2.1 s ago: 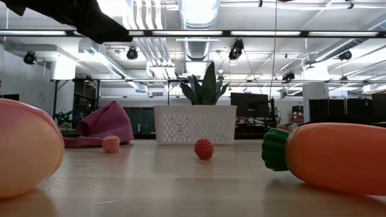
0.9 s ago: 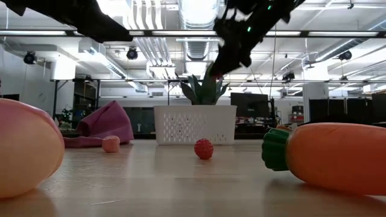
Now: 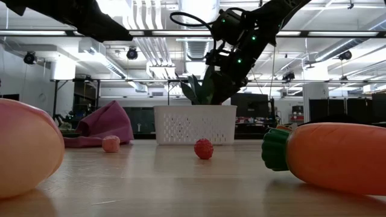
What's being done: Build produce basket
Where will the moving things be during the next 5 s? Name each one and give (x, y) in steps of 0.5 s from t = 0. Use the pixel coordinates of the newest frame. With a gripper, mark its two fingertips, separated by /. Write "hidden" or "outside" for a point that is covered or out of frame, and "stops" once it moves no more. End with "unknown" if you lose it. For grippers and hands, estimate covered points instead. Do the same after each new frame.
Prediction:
robot's right gripper: (212, 105)/(216, 103) (209, 91)/(214, 92) outside/(226, 6) (229, 84)/(227, 92) (201, 125)/(207, 126) (194, 149)/(201, 143) (198, 153)/(203, 148) (199, 153)/(201, 150) (198, 149)/(200, 147) (188, 61)/(190, 63) (209, 93)/(211, 93)

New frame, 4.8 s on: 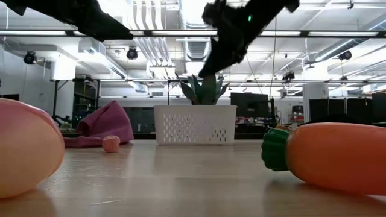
robot's right gripper: (201, 75)/(203, 75) (213, 111)/(215, 110) (213, 111)/(216, 110) (220, 33)/(223, 45) outside (297, 21)/(294, 47) (264, 16)/(274, 43) (259, 5)/(287, 52) (280, 73)/(316, 106) (314, 128)/(339, 152) (320, 164)/(334, 172)

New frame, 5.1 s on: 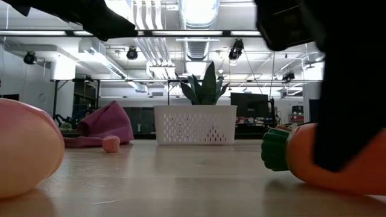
orange toy carrot: (332, 157) (332, 157) (332, 156) (327, 143) (269, 111) (210, 74) (207, 65) (209, 93) (210, 110) (210, 128) (210, 132)
robot's left gripper: (135, 32)/(132, 27) (135, 34)/(133, 29) (135, 34)/(133, 29) (135, 34)/(133, 29) (135, 34)/(133, 29) (135, 35)/(132, 29) (136, 28)/(133, 22) (137, 23)/(135, 17) (137, 21)/(135, 17) (137, 21)/(135, 17) (135, 17)/(133, 12)
robot's right gripper: (303, 160)/(320, 170) (290, 162)/(307, 168) (310, 170)/(316, 172) (308, 160)/(313, 165) (220, 116)/(233, 122) (195, 67)/(204, 70) (201, 71)/(208, 70) (204, 99)/(211, 98) (208, 107)/(215, 105) (188, 87)/(198, 90) outside

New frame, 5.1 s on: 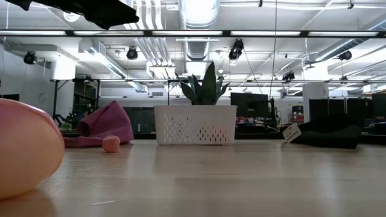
small pink toy food piece: (111, 144) (111, 144) (111, 144) (111, 144) (111, 144) (111, 144) (111, 144) (111, 144) (112, 144) (134, 125) (168, 93)
robot's left gripper: (136, 18)/(133, 13) (136, 18)/(133, 13) (137, 17)/(135, 12) (145, 19)/(144, 16) (135, 63)/(131, 52) (113, 112)/(105, 106) (112, 140)/(103, 143) (115, 141)/(108, 143) (114, 141)/(111, 143) (116, 135)/(115, 136) (172, 82)/(172, 82)
robot's right gripper: outside (257, 10)/(254, 15) (279, 10)/(279, 10) outside/(279, 0) stops

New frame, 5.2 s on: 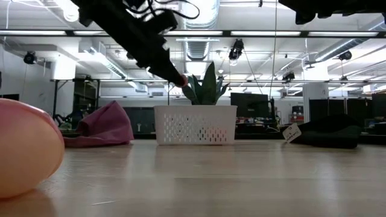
robot's left gripper: (178, 80)/(178, 80) (174, 95)/(175, 95) (172, 97)/(174, 97) (173, 96)/(175, 96) (173, 95)/(178, 97) (166, 66)/(168, 64) (96, 77)/(99, 71) (70, 80)/(68, 68) (43, 87)/(45, 76) (35, 91)/(32, 79) (19, 81)/(22, 67)

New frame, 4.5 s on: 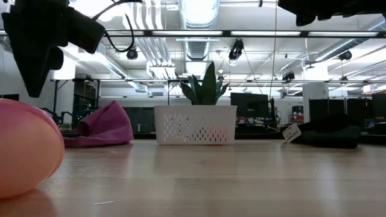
robot's left gripper: (35, 91)/(32, 79) (19, 81)/(22, 67) (18, 92)/(13, 89) (31, 70)/(31, 53) (6, 91)/(17, 81) outside/(7, 100) outside outside outside outside (18, 122)/(23, 120)
robot's right gripper: (278, 4)/(278, 4) (278, 4)/(278, 4) (278, 4)/(278, 4) (278, 5)/(278, 5) (278, 9)/(278, 9) (280, 18)/(280, 18) stops

